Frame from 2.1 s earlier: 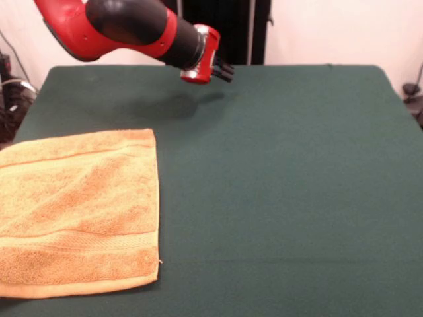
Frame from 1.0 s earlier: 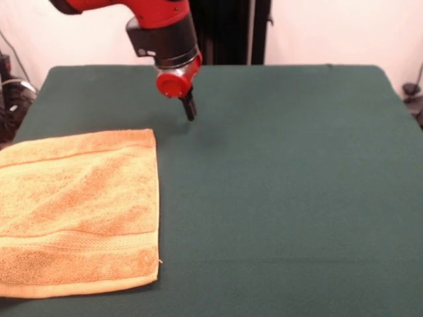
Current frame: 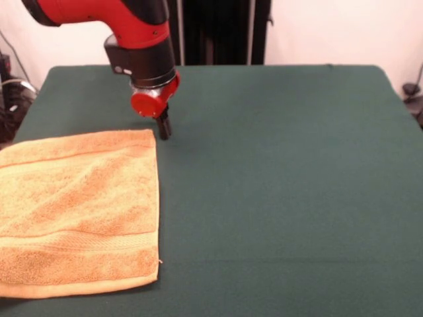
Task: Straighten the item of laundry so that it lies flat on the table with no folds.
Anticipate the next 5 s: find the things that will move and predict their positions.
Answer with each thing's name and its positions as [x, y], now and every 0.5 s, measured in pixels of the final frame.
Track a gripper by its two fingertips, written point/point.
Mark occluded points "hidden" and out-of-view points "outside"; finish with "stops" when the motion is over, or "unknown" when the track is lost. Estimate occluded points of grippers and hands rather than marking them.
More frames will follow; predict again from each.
gripper: [169, 133]/[169, 133] [169, 133]/[169, 133] [168, 133]/[168, 133] [145, 128]/[145, 128] [97, 113]/[97, 113] [116, 122]/[116, 122] [130, 130]/[130, 130] [130, 134]/[130, 134] stops

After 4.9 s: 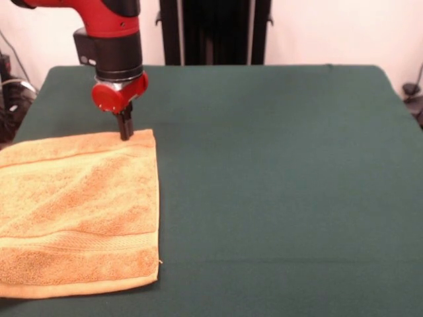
gripper: [130, 136]/[130, 136] [130, 134]/[130, 134] [130, 133]/[130, 133] [135, 136]/[135, 136] [139, 138]/[139, 138] [144, 141]/[144, 141] stops

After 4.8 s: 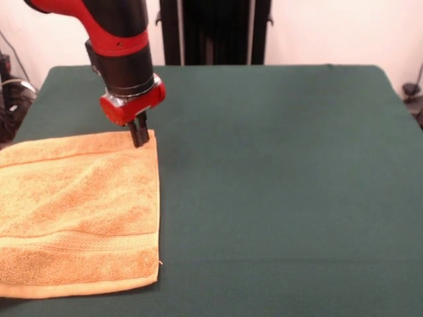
orange towel: [66, 211] [67, 211] [78, 202] [107, 177] [128, 160] [142, 149] stops
gripper: [144, 142]/[144, 142] [146, 142]/[146, 142] [158, 136]/[158, 136] [191, 117]/[191, 117] [236, 93]/[236, 93] [274, 61]/[274, 61] [256, 67]/[256, 67] [226, 72]/[226, 72] [218, 89]/[218, 89] [225, 123]/[225, 123] [233, 127]/[233, 127]

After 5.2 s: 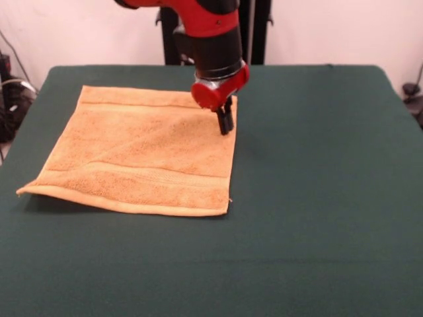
orange towel: [143, 152] [143, 152] [143, 152] [143, 152] [143, 153] [143, 154] [143, 154] [143, 155] [144, 158] [147, 163] [151, 169]
gripper: [230, 130]/[230, 130] [229, 129]/[229, 129] [231, 138]/[231, 138] [227, 175]/[227, 175] [225, 204]/[225, 204] [225, 207]/[225, 207] [225, 206]/[225, 206] [226, 208]/[226, 208] [227, 213]/[227, 213] [229, 223]/[229, 223] [233, 231]/[233, 231]

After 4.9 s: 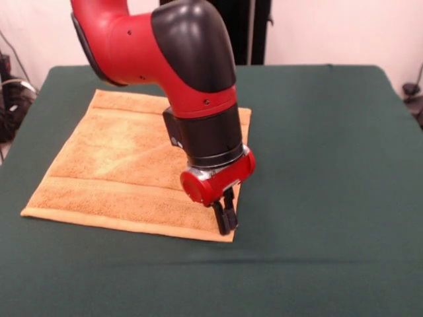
orange towel: [149, 167] [157, 177] [164, 186] [168, 192] stops
gripper: [231, 228]/[231, 228] [242, 242]/[242, 242] [252, 256]/[252, 256] [263, 265]/[263, 265] [281, 255]/[281, 255] [317, 188]/[317, 188] [242, 152]/[242, 152] [124, 148]/[124, 148] [43, 117]/[43, 117] outside outside

